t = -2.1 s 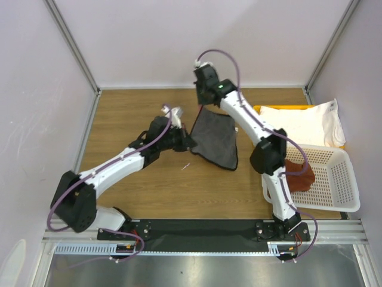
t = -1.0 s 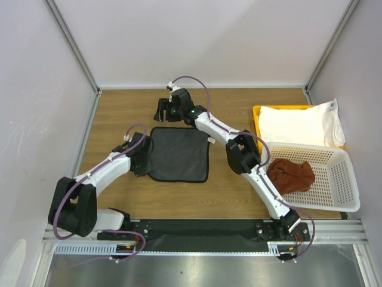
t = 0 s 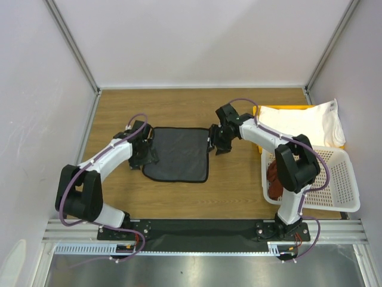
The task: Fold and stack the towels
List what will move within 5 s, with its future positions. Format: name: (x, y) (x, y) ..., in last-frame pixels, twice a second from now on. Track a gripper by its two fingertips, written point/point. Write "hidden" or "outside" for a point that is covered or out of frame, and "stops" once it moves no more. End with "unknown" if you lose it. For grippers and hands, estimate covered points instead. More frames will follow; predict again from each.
robot's left gripper: (141, 168)/(155, 163) (140, 180)/(150, 175) (141, 180)/(150, 176) (144, 179)/(147, 177) (149, 178)/(149, 178) (150, 178)/(150, 178) (155, 171)/(155, 171) (157, 166)/(157, 166) (156, 168)/(156, 168) (155, 169)/(155, 169) (151, 172)/(151, 172)
robot's right gripper: (207, 152)/(216, 154) (206, 167)/(213, 169) (201, 168)/(207, 170) (202, 179)/(207, 180) (206, 183)/(212, 185) (208, 174)/(215, 178) (207, 172)/(215, 179) (202, 172)/(208, 184) (205, 172)/(208, 180) (206, 175)/(207, 175) (211, 175)/(211, 175)

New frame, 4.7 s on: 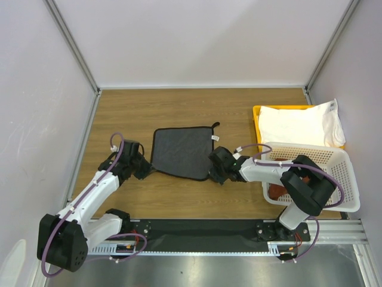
pink and grey towel: (183, 152) (184, 149) (186, 143) (187, 138) (186, 135) (186, 133) (188, 132) (190, 131) (190, 130) (190, 129) (187, 127)
robot's left gripper: (154, 170)/(154, 170) (151, 170)/(151, 170) (152, 155)/(152, 155) (155, 145)/(155, 145) (154, 140)/(154, 140) (153, 135)/(153, 135) (158, 130)/(158, 130) (158, 138)/(158, 138) (160, 138)/(160, 138) (159, 134)/(159, 134) (151, 138)/(159, 128)
robot's right gripper: (209, 176)/(209, 176) (212, 170)/(212, 170) (213, 148)/(213, 148) (214, 136)/(214, 136) (212, 128)/(212, 128) (210, 121)/(210, 121) (218, 125)/(218, 125) (218, 124)/(218, 124) (216, 122)/(216, 122) (213, 115)/(213, 116) (204, 99)/(214, 105)

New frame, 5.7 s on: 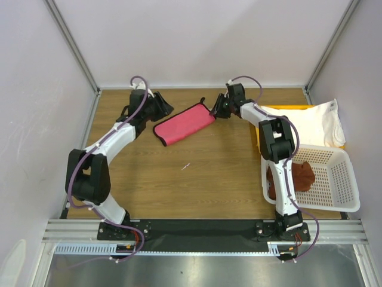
pink and grey towel: (184, 124) (187, 129) (190, 135) (190, 138) stops
robot's left gripper: (166, 112)/(173, 109) (172, 125)/(175, 123) (166, 140)/(168, 139) (162, 146)/(163, 145) (162, 147)/(162, 146) (160, 145)/(160, 144) (157, 149)/(158, 148) (151, 138)/(162, 134) (156, 138)/(167, 133) (164, 136)/(166, 135) (162, 138)/(162, 138)
robot's right gripper: (210, 114)/(214, 116) (215, 134)/(216, 134) (219, 146)/(222, 147) (211, 128)/(214, 129) (198, 133)/(201, 134) (203, 149)/(204, 149) (205, 148)/(206, 148) (194, 127)/(195, 128) (195, 133)/(196, 133) (196, 136)/(197, 136) (192, 143)/(193, 143)

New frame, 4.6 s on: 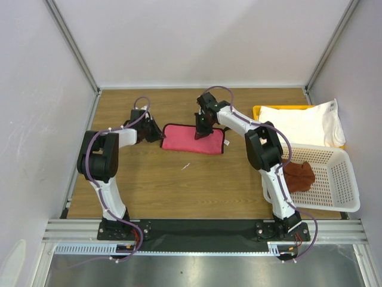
pink and grey towel: (193, 139) (189, 141) (184, 139) (181, 137) (179, 138) (177, 138) (176, 138) (175, 138) (174, 138) (176, 139) (178, 141)
robot's left gripper: (165, 137)/(165, 136) (161, 137)/(161, 137) (158, 133)/(158, 133) (158, 124)/(158, 124) (154, 127)/(154, 127) (153, 127)/(153, 127) (153, 127)/(153, 127) (153, 124)/(153, 124) (157, 119)/(157, 119) (176, 128)/(176, 128) (183, 137)/(183, 137)
robot's right gripper: (196, 138)/(196, 138) (190, 144)/(191, 144) (186, 143)/(186, 143) (180, 142)/(180, 142) (181, 141)/(181, 141) (177, 138)/(177, 138) (174, 140)/(174, 140) (171, 143)/(171, 143) (192, 122)/(192, 122) (214, 139)/(214, 139) (229, 134)/(229, 134)

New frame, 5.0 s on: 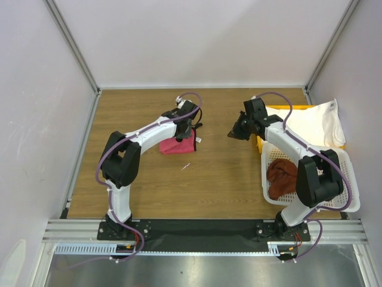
pink and grey towel: (178, 141) (178, 141) (179, 141) (179, 141) (180, 140) (181, 140) (182, 139) (183, 138) stops
robot's left gripper: (183, 136)/(183, 136) (181, 132)/(181, 132) (183, 131)/(183, 131) (184, 132)/(184, 132) (188, 131)/(188, 131) (192, 137)/(192, 137) (192, 138)/(196, 137) (175, 122)/(187, 117) (183, 135)/(185, 134) (192, 140)/(194, 139) (188, 137)/(194, 136)
robot's right gripper: (229, 135)/(229, 135) (215, 138)/(215, 138) (196, 139)/(196, 139) (193, 143)/(193, 143) (194, 142)/(194, 142) (195, 141)/(195, 141) (197, 140)/(197, 140) (198, 140)/(198, 140) (199, 140)/(199, 140) (202, 141)/(202, 141) (207, 132)/(207, 132)

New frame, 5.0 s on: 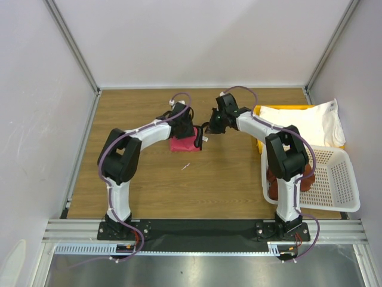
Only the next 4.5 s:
robot's left gripper: (186, 136)/(193, 135) (170, 137)/(180, 135) (165, 152)/(171, 150) (167, 148)/(171, 147) (169, 149)/(172, 148) (172, 148)/(172, 148) (171, 148)/(171, 148) (171, 148)/(171, 148) (172, 148)/(172, 148) (172, 143)/(178, 143)
robot's right gripper: (206, 132)/(206, 132) (196, 122)/(198, 123) (197, 131)/(200, 131) (196, 131)/(199, 132) (197, 134)/(201, 135) (196, 134)/(199, 135) (198, 132)/(198, 132) (200, 128)/(200, 128) (204, 131)/(204, 131) (197, 118)/(203, 120)

